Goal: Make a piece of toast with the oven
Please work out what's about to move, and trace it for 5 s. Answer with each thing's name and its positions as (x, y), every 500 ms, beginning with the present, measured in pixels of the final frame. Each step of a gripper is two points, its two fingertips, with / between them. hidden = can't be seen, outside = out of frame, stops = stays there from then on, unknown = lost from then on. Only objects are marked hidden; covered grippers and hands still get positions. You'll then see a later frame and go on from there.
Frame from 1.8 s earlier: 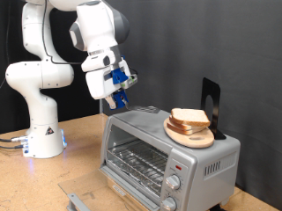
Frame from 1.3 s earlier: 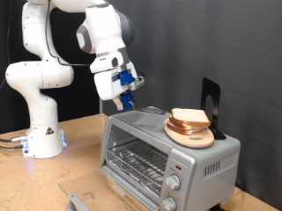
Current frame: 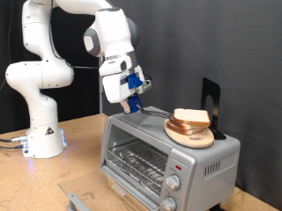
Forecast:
slice of white bread: (191, 117) (194, 118) (193, 117) (194, 118) (195, 118) (196, 119) (196, 119) (195, 116) (193, 111) (186, 107) (176, 95)
spatula with blue grip block: (140, 106) (143, 105) (144, 108) (148, 107) (153, 107) (160, 109) (164, 110) (168, 109) (170, 106) (162, 104) (152, 94)
gripper: (130, 111)/(135, 107) (133, 109)/(138, 106) (133, 112)/(138, 108) (138, 110)/(142, 107) (143, 111)/(148, 108) (150, 113)/(155, 110) (154, 114)/(158, 111) (159, 114)/(163, 111) (164, 111)/(167, 108) (155, 111)/(159, 106) (143, 99)/(147, 95)

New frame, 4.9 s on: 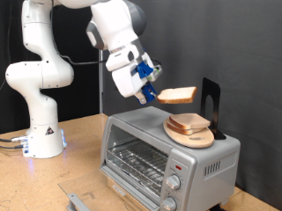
slice of white bread: (177, 95) (171, 93) (151, 99) (129, 105) (106, 109) (92, 125) (86, 138) (89, 150) (99, 156) (111, 156) (122, 155)
spatula with blue grip block: (153, 95) (147, 92) (127, 99) (104, 106) (80, 111) (65, 126) (60, 137) (63, 148) (74, 153) (87, 152) (99, 149)
gripper: (146, 102)/(150, 97) (139, 99)/(143, 95) (114, 108)/(119, 103) (92, 114)/(97, 108) (74, 118)/(78, 113) (55, 136)/(59, 129) (51, 144)/(55, 137) (53, 155)/(57, 149) (66, 160)/(69, 155) (79, 159)/(81, 154) (94, 155)/(95, 150)

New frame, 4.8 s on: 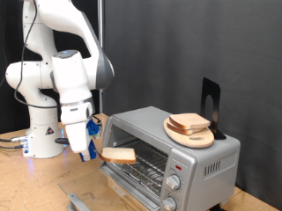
slice of white bread: (118, 156) (129, 153) (127, 154) (122, 156) (127, 153) (139, 149) (150, 153) stops
spatula with blue grip block: (95, 151) (104, 147) (104, 148) (98, 150) (103, 145) (109, 140) (102, 143) (91, 145) (83, 145) (78, 133) (78, 113)
gripper: (88, 157)/(89, 152) (100, 153)/(100, 149) (99, 155)/(99, 151) (94, 156)/(94, 153) (94, 154)/(94, 150) (104, 146)/(104, 142) (97, 149)/(97, 146) (86, 151)/(87, 146) (77, 150)/(79, 145) (70, 144)/(72, 137) (73, 116)/(74, 110)

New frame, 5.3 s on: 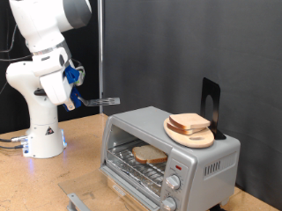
spatula with blue grip block: (78, 99) (95, 89) (115, 77) (134, 72) (146, 79) (148, 93) (148, 105) (146, 110) stops
gripper: (72, 107)/(74, 101) (87, 98)/(87, 92) (111, 83)/(111, 78) (132, 76)/(131, 72) (144, 83)/(142, 80) (144, 97)/(143, 94) (144, 112)/(143, 108) (144, 117)/(144, 110) (141, 113)/(140, 104) (137, 103)/(136, 93) (133, 91)/(128, 79)

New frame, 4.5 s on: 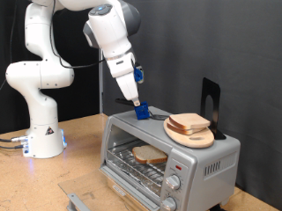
gripper: (137, 103)/(136, 93) (133, 91)/(128, 79) (128, 92)/(124, 79) (112, 95)/(114, 76) (118, 96)/(120, 77) (102, 99)/(105, 77) (92, 98)/(99, 76) (76, 105)/(81, 81) (75, 108)/(78, 84) (72, 119)/(78, 94) (64, 124)/(71, 99)

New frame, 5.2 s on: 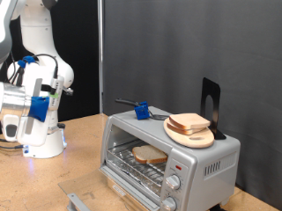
glass oven door with grey handle: (105, 197) (105, 197) (105, 197) (105, 197) (105, 197) (105, 197) (105, 197) (105, 194) (107, 188) (110, 179) (115, 173)
gripper: (64, 123)/(71, 99) (55, 149)/(60, 124) (52, 175)/(60, 152) (53, 187)/(61, 165) (53, 192)/(62, 171) (58, 192)/(66, 171) (66, 189)/(74, 169) (75, 184)/(82, 164) (77, 170)/(82, 148) (80, 156)/(83, 134) (84, 140)/(86, 118)

